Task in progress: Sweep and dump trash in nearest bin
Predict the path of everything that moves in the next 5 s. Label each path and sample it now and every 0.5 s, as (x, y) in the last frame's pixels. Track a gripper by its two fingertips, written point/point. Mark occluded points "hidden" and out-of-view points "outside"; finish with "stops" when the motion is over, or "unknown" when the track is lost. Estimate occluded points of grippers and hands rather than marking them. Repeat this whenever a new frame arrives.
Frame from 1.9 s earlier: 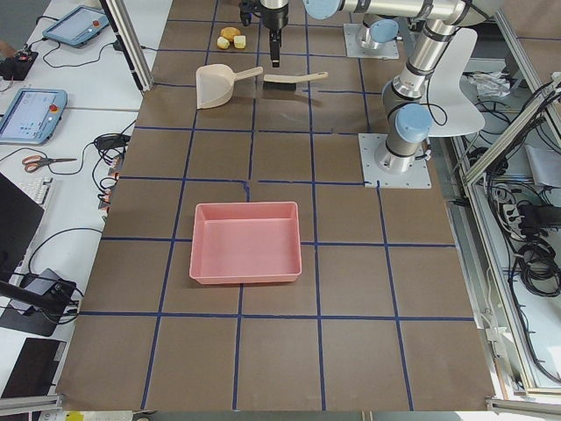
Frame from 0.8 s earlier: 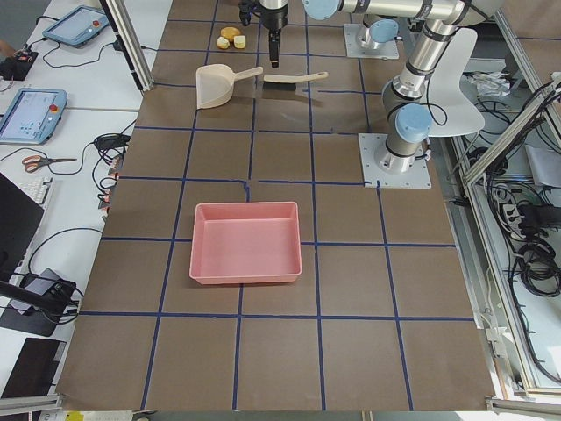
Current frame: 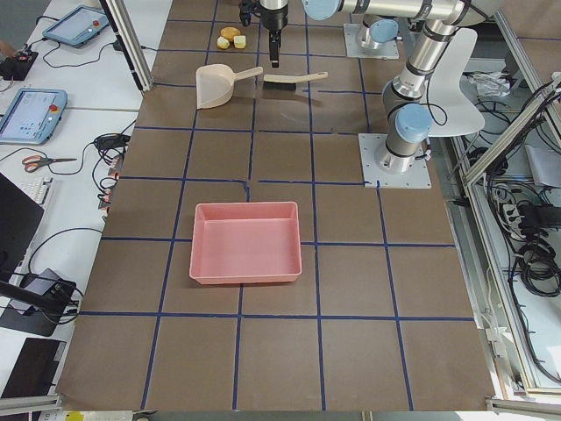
beige hand brush with black bristles: (290, 81) (290, 81) (290, 81) (290, 81) (290, 81) (290, 81) (290, 79) (290, 78) (290, 76) (290, 73) (291, 68)
robot's left gripper: (276, 68)/(277, 49) (276, 68)/(277, 48) (278, 66)/(280, 47) (279, 65)/(281, 47) (296, 62)/(298, 45) (309, 73)/(312, 58) (310, 81)/(314, 68) (313, 83)/(316, 71) (314, 80)/(315, 75) (313, 76)/(314, 73) (318, 71)/(319, 68)

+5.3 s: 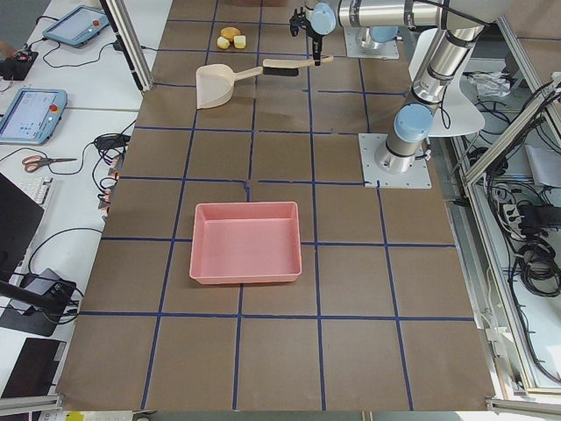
beige hand brush with black bristles: (291, 66) (257, 46) (246, 40) (246, 41) (247, 42) (247, 42) (247, 43) (247, 44) (247, 44) (247, 44) (241, 38)
beige dustpan: (220, 84) (220, 84) (220, 84) (220, 84) (220, 84) (220, 84) (220, 84) (220, 81) (225, 47) (230, 14) (236, 7)
robot's left gripper: (317, 65)/(317, 61) (286, 44)/(286, 41) (272, 42)/(273, 39) (277, 44)/(278, 40) (278, 45)/(279, 41) (278, 44)/(279, 41) (278, 44)/(279, 41) (279, 45)/(279, 41) (279, 44)/(279, 41) (278, 45)/(278, 41) (272, 40)/(272, 36)
robot's right gripper: outside (263, 0)/outside (242, 47)/(241, 35) (237, 78)/(235, 65) (241, 75)/(239, 62) (247, 80)/(245, 67) (248, 81)/(247, 71) (249, 75)/(248, 71) (249, 59)/(248, 54) (261, 2)/outside outside

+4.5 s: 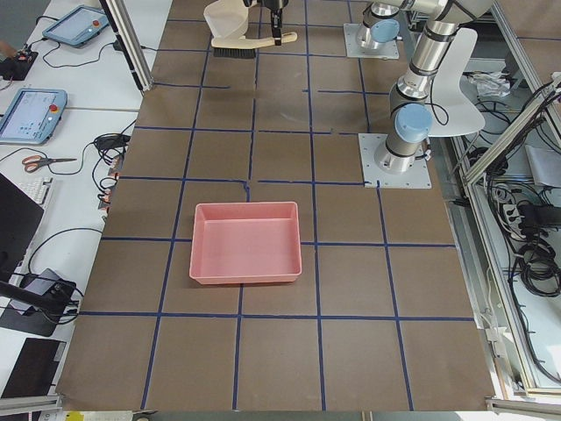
beige hand brush with black bristles: (247, 45) (241, 38) (236, 33) (236, 36) (236, 39) (236, 41) (238, 41) (241, 36) (245, 25) (251, 16) (260, 18)
beige dustpan: (230, 15) (236, 8) (241, 3) (238, 11) (236, 20) (234, 25) (235, 25) (235, 25) (236, 25) (236, 24) (233, 20)
orange-brown bread roll: hidden hidden hidden hidden hidden (228, 33) (227, 32) (228, 30) (230, 26) (233, 23) (233, 18)
pale yellow food chunk: hidden hidden (223, 43) hidden hidden hidden hidden hidden hidden (223, 28) (221, 24)
yellow sponge piece: hidden hidden (240, 41) hidden hidden hidden hidden hidden hidden (249, 28) (247, 24)
robot's left gripper: (279, 45)/(279, 41) (273, 40)/(273, 37) (261, 32)/(261, 29) (251, 30)/(252, 27) (255, 38)/(255, 35) (258, 40)/(257, 37) (259, 39)/(258, 36) (263, 37)/(263, 34) (265, 30)/(266, 27) (268, 27)/(270, 24) (281, 20)/(282, 17)
robot's right gripper: (260, 5)/(258, 2) outside outside outside (256, 1)/(251, 1) stops

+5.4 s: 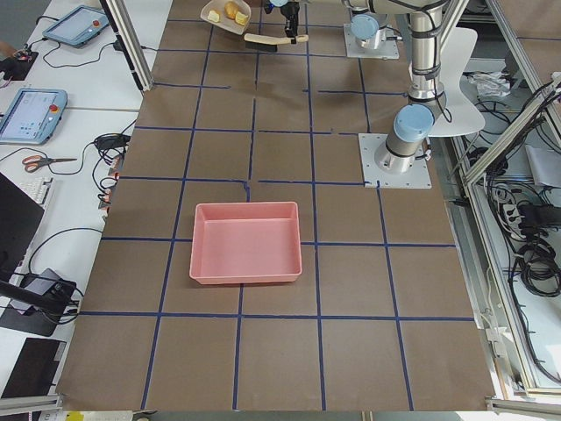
beige hand brush with black bristles: (271, 42) (281, 69) (283, 74) (284, 77) stops
robot's left gripper: (294, 43)/(295, 40) (306, 71)/(306, 68) (311, 82)/(312, 79) (312, 81)/(312, 78) (308, 78)/(308, 75) (308, 81)/(308, 78) (308, 82)/(308, 78) (307, 83)/(307, 72) (298, 72)/(298, 59) (280, 49)/(283, 33) (264, 42)/(267, 25)

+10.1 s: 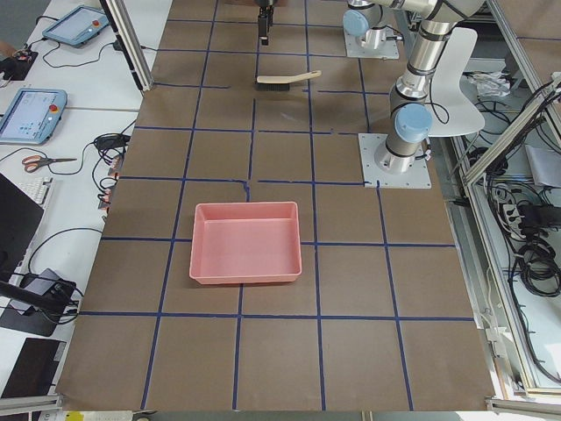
beige dustpan: hidden hidden (220, 21) (211, 42) (203, 63) (206, 76) (210, 80) stops
robot's right gripper: outside outside (245, 8)/(244, 5) (228, 36)/(229, 32) (228, 63)/(229, 59) (234, 73)/(235, 69) (238, 75)/(238, 71) (240, 76)/(240, 72) (237, 76)/(238, 66) (229, 52)/(231, 41) (246, 14)/(248, 3)

